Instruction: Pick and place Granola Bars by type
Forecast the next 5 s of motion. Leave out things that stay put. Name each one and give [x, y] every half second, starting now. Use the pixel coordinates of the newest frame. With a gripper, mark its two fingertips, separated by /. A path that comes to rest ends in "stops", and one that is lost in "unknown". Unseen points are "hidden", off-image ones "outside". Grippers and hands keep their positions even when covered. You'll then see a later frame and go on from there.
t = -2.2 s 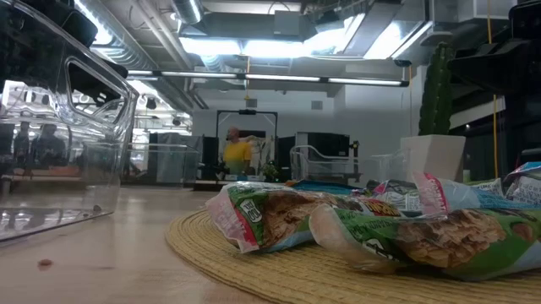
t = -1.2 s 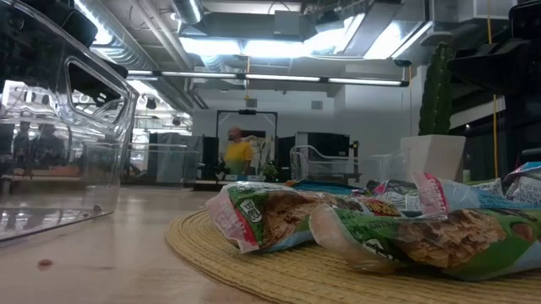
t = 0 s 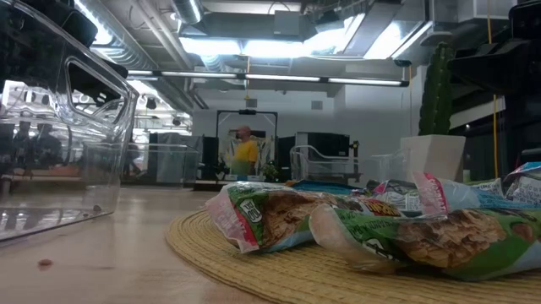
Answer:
robot's right gripper: [449, 67]/[448, 67] [449, 67]/[448, 67] [449, 67]/[448, 67] [449, 67]/[448, 67] [449, 67]/[448, 67] [449, 67]/[448, 67] [449, 67]/[447, 67] [450, 67]/[448, 67] [484, 42]/[481, 42] [434, 52]/[433, 53] [425, 65]/[420, 69]

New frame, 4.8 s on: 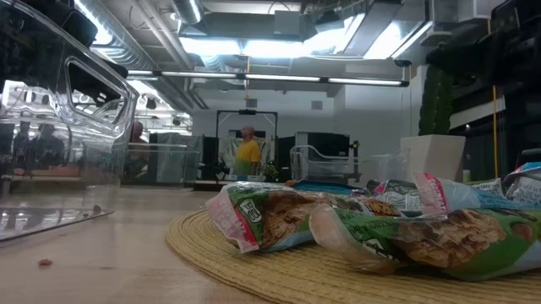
robot's right gripper: [429, 58]/[425, 60] [421, 68]/[416, 74] [413, 78]/[403, 82] [400, 112]/[389, 112] [370, 142]/[352, 138] [323, 144]/[307, 134] [314, 143]/[301, 134] [316, 143]/[302, 134] [324, 150]/[308, 141] [336, 159]/[321, 152] [340, 161]/[324, 155]

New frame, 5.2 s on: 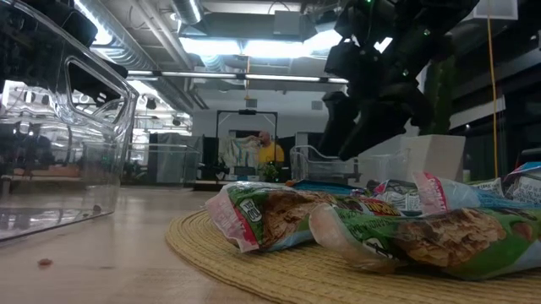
blue granola bar: [326, 189] [326, 189] [325, 189] [329, 163] [337, 121] [497, 32] [536, 22] [464, 11] [406, 15] [363, 31] [342, 52]
robot's right gripper: [340, 159]/[319, 152] [323, 197]/[299, 182] [311, 199]/[297, 190] [305, 195]/[303, 193] [321, 118]/[320, 117] outside outside outside outside [340, 11]/[339, 12] [322, 45]/[322, 45]

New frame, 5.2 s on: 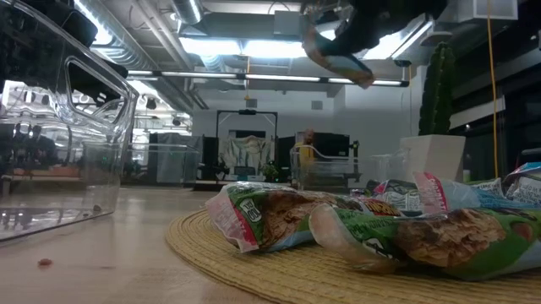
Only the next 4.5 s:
blue granola bar: [336, 60] [341, 70] [343, 74] [345, 79] [341, 95] [341, 99] [341, 101] [341, 100] [347, 109] [351, 114]
robot's right gripper: [322, 55]/[322, 55] [325, 64]/[325, 64] [328, 67]/[327, 67] [328, 72]/[328, 72] [322, 92]/[322, 92] [323, 97]/[323, 97] [324, 100]/[324, 100] [325, 99]/[325, 99] [335, 108]/[335, 108] [337, 114]/[337, 114]

